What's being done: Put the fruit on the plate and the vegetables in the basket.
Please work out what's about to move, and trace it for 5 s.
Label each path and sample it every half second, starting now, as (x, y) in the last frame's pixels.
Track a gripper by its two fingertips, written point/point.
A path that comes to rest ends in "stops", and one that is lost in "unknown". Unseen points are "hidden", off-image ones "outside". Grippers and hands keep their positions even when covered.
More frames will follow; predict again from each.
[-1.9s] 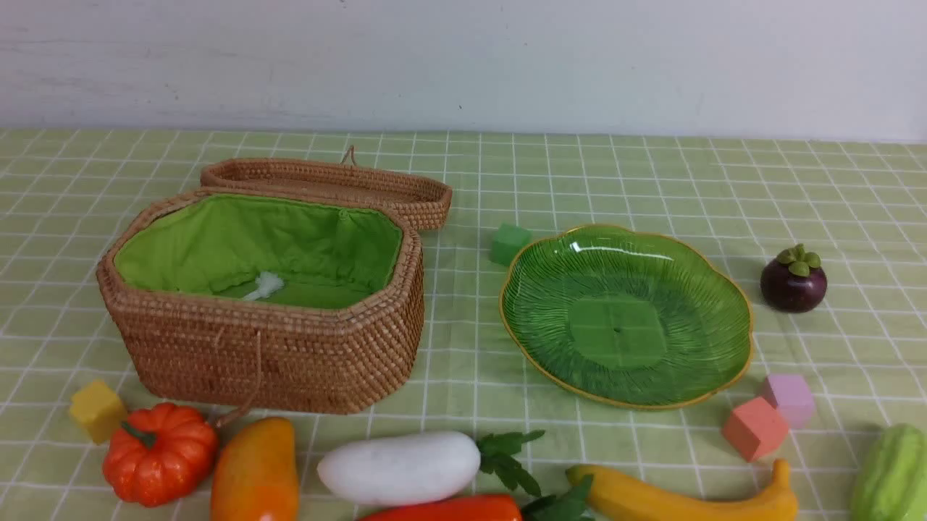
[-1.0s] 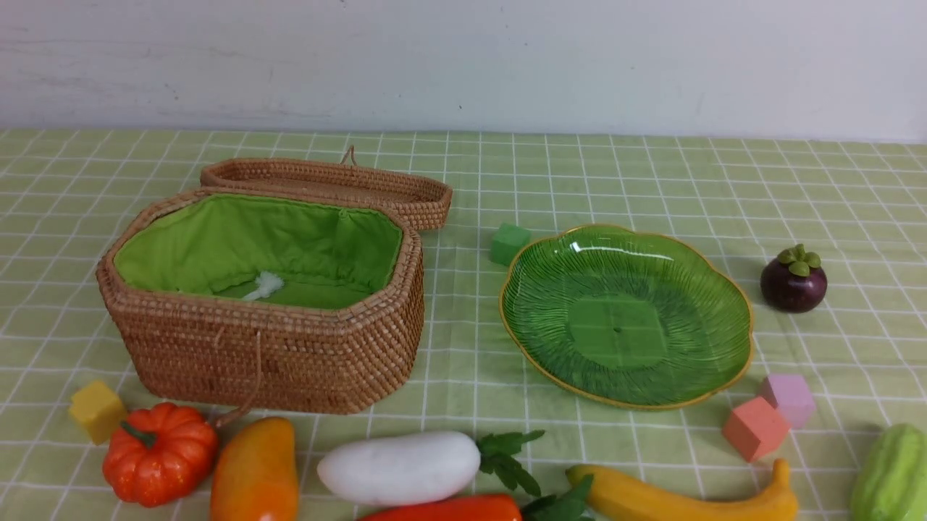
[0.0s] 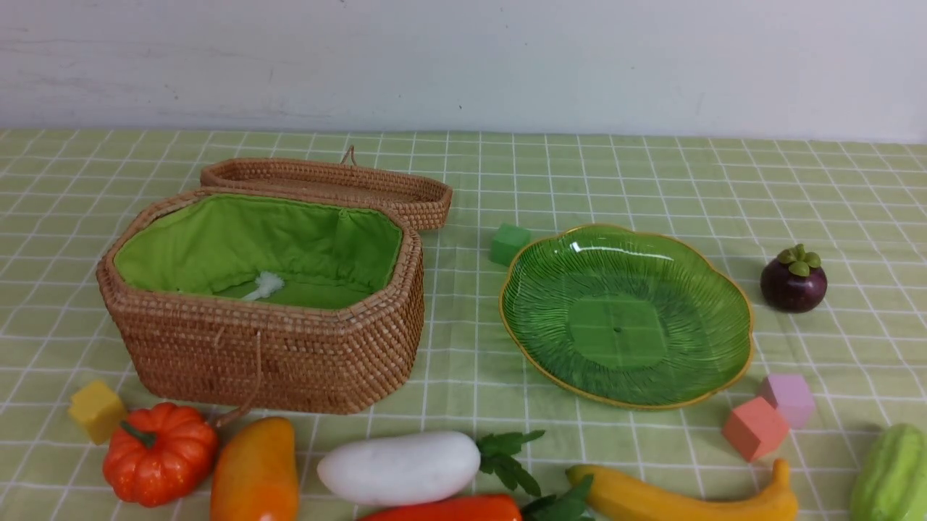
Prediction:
orange pumpkin: (159, 454) (159, 454) (159, 454) (159, 454) (159, 454) (159, 454) (159, 454) (159, 454) (148, 449) (137, 444) (126, 439)
robot's left gripper: outside outside outside outside (23, 408)/(64, 397) (57, 447)/(97, 430) (100, 425)/(136, 415) (109, 424)/(144, 414) (121, 435)/(153, 425) (139, 431)/(141, 431) (110, 417)/(114, 416)

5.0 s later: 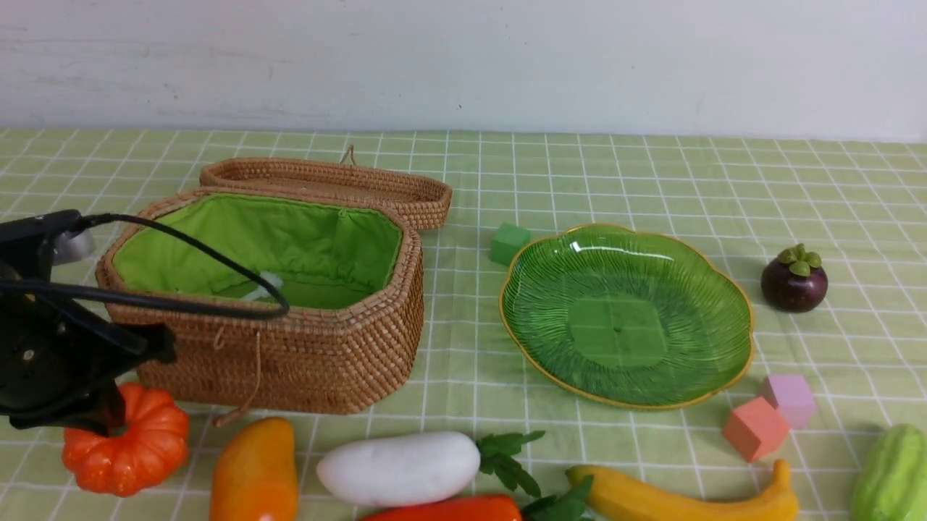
orange pumpkin: (126, 439) (150, 222) (193, 244) (239, 304) (239, 304) (239, 304) (239, 304) (239, 304) hidden hidden hidden
orange mango: (255, 478) (255, 478) (255, 478) (255, 478) (253, 479) (252, 480) (250, 477) (245, 458) (343, 373) (496, 347) (616, 329)
robot's left gripper: (110, 417)/(114, 416) (116, 189)/(119, 188) (208, 220)/(217, 217) (135, 209)/(213, 186) (87, 414)/(178, 387) (179, 456)/(268, 446) (212, 491)/(292, 480) (189, 492)/(271, 484) (312, 306)/(393, 281) (540, 228)/(613, 214) (587, 318)/(651, 313)

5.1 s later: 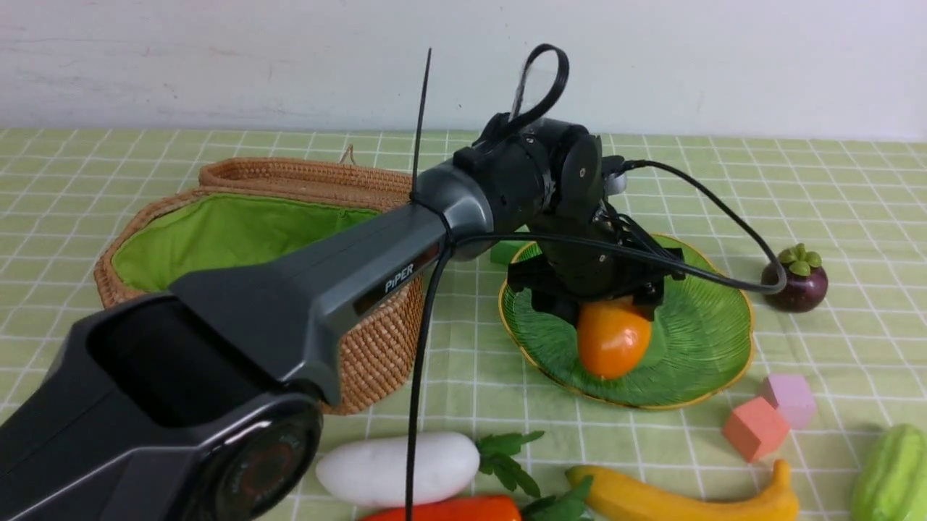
orange mango: (614, 331) (620, 302) (617, 287) (624, 292) (626, 279) stops
white radish with leaves: (414, 467) (414, 467) (414, 467) (414, 467) (414, 467) (414, 467) (414, 467) (415, 470) (401, 479) (451, 418) (341, 217)
red-orange carrot with leaves: (469, 515) (469, 515) (469, 515) (469, 515) (469, 515) (469, 515) (469, 515) hidden hidden (490, 520) (490, 520)
robot's left gripper: (586, 318)/(650, 312) (587, 287)/(659, 280) (588, 263)/(660, 264) (574, 259)/(644, 268) (533, 163)/(552, 170) (380, 392)/(417, 441) (428, 429)/(424, 500) (456, 443)/(460, 503) (445, 453)/(451, 509) (484, 395)/(495, 449) (420, 151)/(446, 200)

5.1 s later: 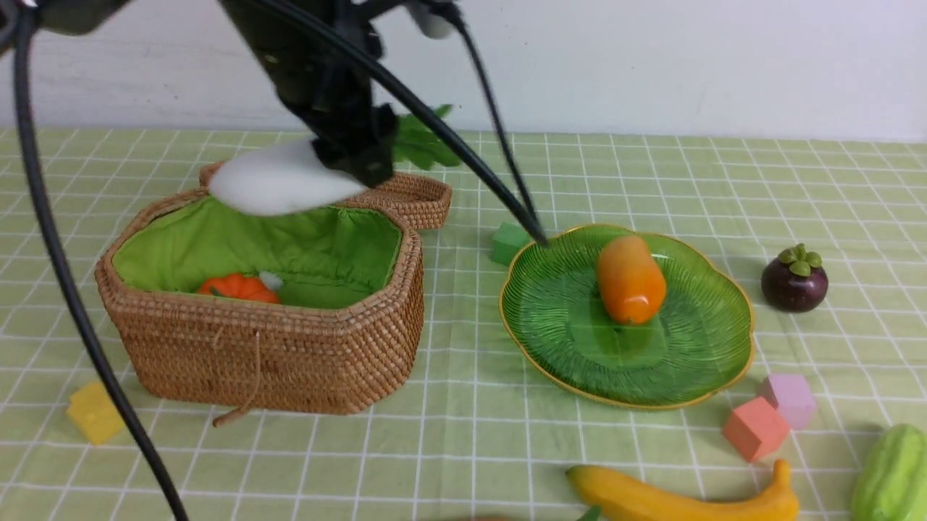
white radish with leaves: (310, 171) (261, 201) (291, 256) (320, 297) (320, 297) (320, 297) hidden hidden hidden (320, 297) (320, 297)
red-orange carrot with leaves: (490, 520) (490, 520) (490, 520) (490, 520) (490, 520) (489, 519) (484, 517) (479, 516) (410, 404) (324, 265) (295, 229)
robot's left gripper: (343, 132)/(371, 176) (294, 170)/(313, 207) (310, 191)/(336, 234) (343, 90)/(381, 117) (438, 354)/(452, 413) (436, 481)/outside outside outside (341, 292)/(350, 342) (255, 168)/(273, 208) (266, 187)/(296, 255)

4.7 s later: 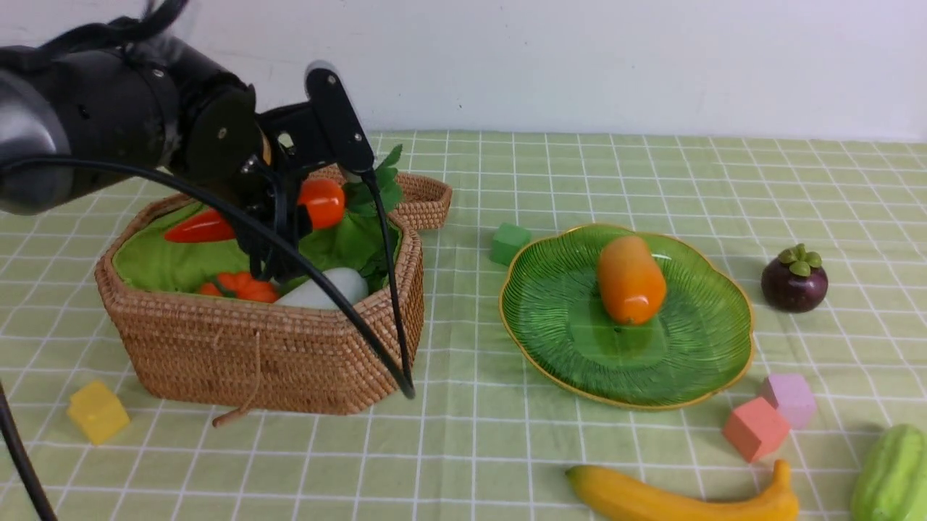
red-orange carrot with leaves: (290, 210) (299, 242) (304, 262) stops
robot's left gripper: (274, 199)/(290, 236) (255, 177)/(293, 245) (51, 218)/(51, 218) outside outside outside outside outside stops

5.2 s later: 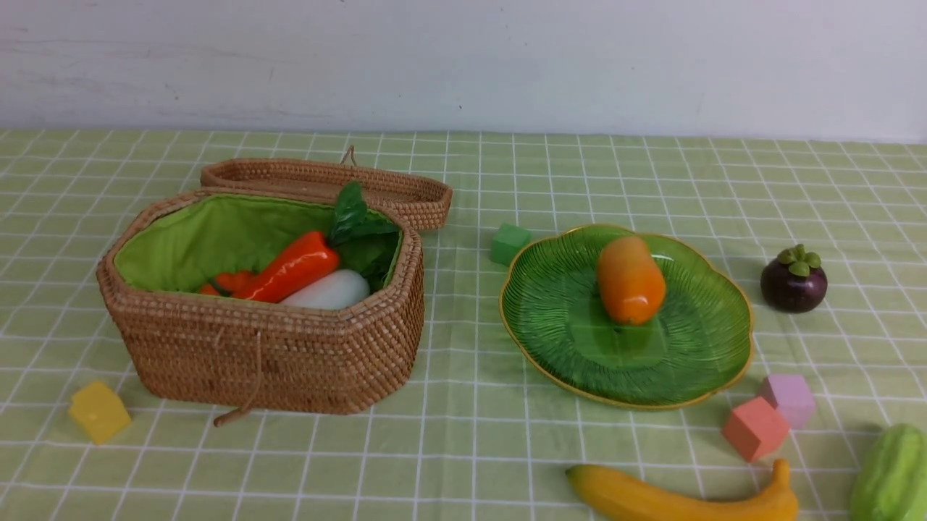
yellow banana: (687, 504) (687, 504) (687, 504) (687, 504) (687, 504) (687, 504) (687, 504) (686, 505) (681, 512) (543, 308) (572, 285)
robot's right gripper: outside outside outside outside outside (832, 383)/(868, 376) outside (670, 519)/(679, 450) outside (505, 340)/(523, 316) (531, 260)/(559, 265)

